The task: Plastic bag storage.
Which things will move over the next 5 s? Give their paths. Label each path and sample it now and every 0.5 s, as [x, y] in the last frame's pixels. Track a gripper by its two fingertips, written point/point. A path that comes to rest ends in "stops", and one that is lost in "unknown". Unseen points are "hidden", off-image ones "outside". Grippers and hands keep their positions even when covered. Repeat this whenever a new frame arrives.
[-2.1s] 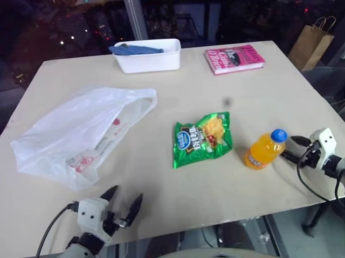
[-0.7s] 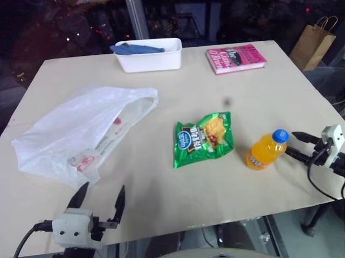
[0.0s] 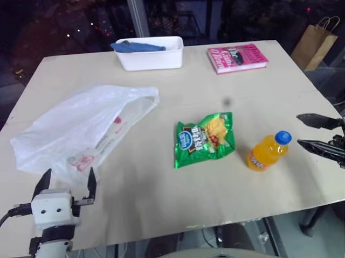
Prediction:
white plastic bag: [82, 133] [84, 131] [86, 128] [96, 120] [124, 99] [125, 112] [123, 121] [121, 119] [117, 119] [113, 119] [108, 118]
green chip packet: [204, 140] [204, 140] [204, 140] [204, 140] [204, 140] [204, 140] [204, 140] [191, 134] [181, 129] [182, 134] [183, 139]
orange soda bottle: [267, 150] [267, 150] [267, 150] [267, 150] [267, 150] [266, 146] [264, 139] [225, 104] [202, 64] [183, 85] [164, 106]
left gripper: [51, 168]/[92, 167] [67, 172]/[100, 169] [78, 166]/[90, 161] [100, 138]/[106, 133] [180, 109]/[183, 109] [159, 130]/[161, 130] [127, 139]/[129, 140] [125, 134]/[127, 135] [120, 130]/[122, 131] [126, 132]/[129, 133] [132, 133]/[135, 134]
right gripper: [297, 141]/[296, 116] [308, 141]/[304, 112] [304, 142]/[301, 112] [286, 138]/[291, 114] [261, 148]/[270, 130] [258, 144]/[268, 128] [256, 137]/[267, 125] [218, 96]/[229, 88] [196, 48]/[207, 44] [176, 67]/[186, 66] [156, 85]/[164, 88]

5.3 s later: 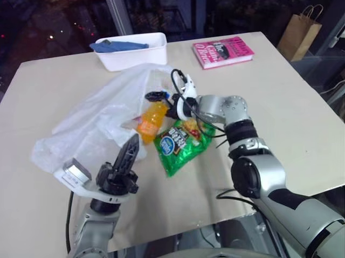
white plastic bag: [106, 118] [104, 124] [108, 130] [110, 132] [110, 133] [108, 134] [106, 136] [102, 138] [101, 137] [104, 137] [105, 137]
green chip packet: [183, 142] [186, 144] [189, 142] [190, 141] [188, 140] [182, 139] [175, 124] [161, 112] [147, 127] [146, 130] [145, 132]
orange soda bottle: [153, 118] [145, 117] [144, 117] [145, 117] [145, 117] [144, 118] [143, 116] hidden hidden hidden hidden
left gripper: [136, 134]/[139, 135] [133, 141]/[136, 142] [121, 146]/[124, 147] [120, 151]/[122, 152] [130, 158]/[132, 159] [138, 164]/[140, 165] [142, 168]/[144, 169] [144, 168]/[146, 169] [147, 158]/[149, 160] [150, 156]/[152, 157] [151, 156]/[153, 158]
right gripper: [144, 97]/[151, 101] [160, 105]/[168, 105] [184, 114]/[195, 107] [194, 127]/[204, 121] [198, 135]/[205, 133] [194, 135]/[198, 135] [184, 121]/[187, 122] [169, 106]/[172, 109] [151, 125]/[155, 125] [145, 134]/[150, 132] [169, 148]/[178, 139]

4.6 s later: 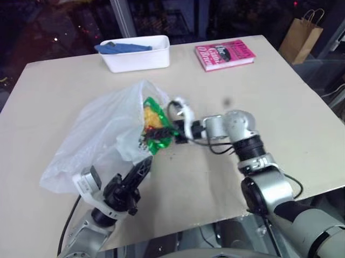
white plastic bag: [105, 137] [105, 137] [105, 139] [110, 132] [117, 121] [126, 105] [147, 109] [158, 113] [159, 113] [159, 114] [156, 114]
green chip packet: [146, 131] [144, 132] [143, 134] [144, 133] [144, 132] [164, 126] [220, 125] [223, 128] [222, 128] [219, 126] [215, 115]
left gripper: [150, 156]/[153, 157] [151, 156]/[153, 158] [151, 167]/[154, 168] [149, 166]/[151, 167] [144, 158]/[146, 160] [139, 133]/[141, 135] [135, 92]/[137, 94] [148, 113]/[150, 114] [142, 110]/[144, 111] [143, 114]/[145, 116] [143, 125]/[145, 126]
right gripper: [143, 135]/[149, 133] [175, 151]/[185, 141] [184, 98]/[198, 84] [180, 95]/[190, 82] [188, 85]/[194, 77] [206, 72]/[209, 69] [224, 89]/[228, 86] [237, 99]/[250, 93] [243, 127]/[247, 128] [228, 126]/[231, 128] [225, 118]/[227, 121]

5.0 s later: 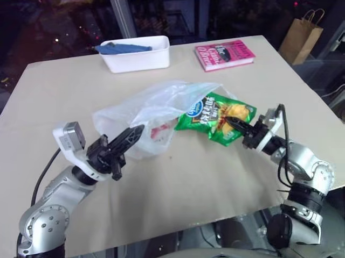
white plastic bag: [156, 114] [146, 109] [154, 110] [156, 110] [158, 108] [159, 111] [160, 112] [162, 112] [164, 112] [186, 43] [191, 84]
green chip packet: [215, 115] [170, 107] [169, 114] [180, 115] [154, 105] [167, 114] [166, 114] [167, 116] [168, 118] [172, 47] [160, 98]
orange soda bottle: hidden hidden [189, 103] [191, 103] [192, 103] [190, 104] [190, 104] [190, 109] [189, 114] [201, 78] [204, 104]
left gripper: [143, 125]/[145, 126] [152, 127]/[154, 128] [151, 118]/[154, 119] [151, 116]/[153, 117] [154, 116]/[156, 117] [153, 116]/[155, 118] [151, 116]/[153, 118] [148, 112]/[150, 114] [145, 108]/[147, 110] outside [117, 44]/[120, 45]
right gripper: [225, 118]/[227, 121] [175, 106]/[177, 109] [168, 117]/[174, 115] [184, 123]/[194, 116] [158, 109]/[162, 106] [192, 134]/[203, 126] [225, 131]/[237, 127] [226, 124]/[234, 122] [228, 118]/[231, 117] [262, 0]/[265, 0] [244, 36]/[246, 39]

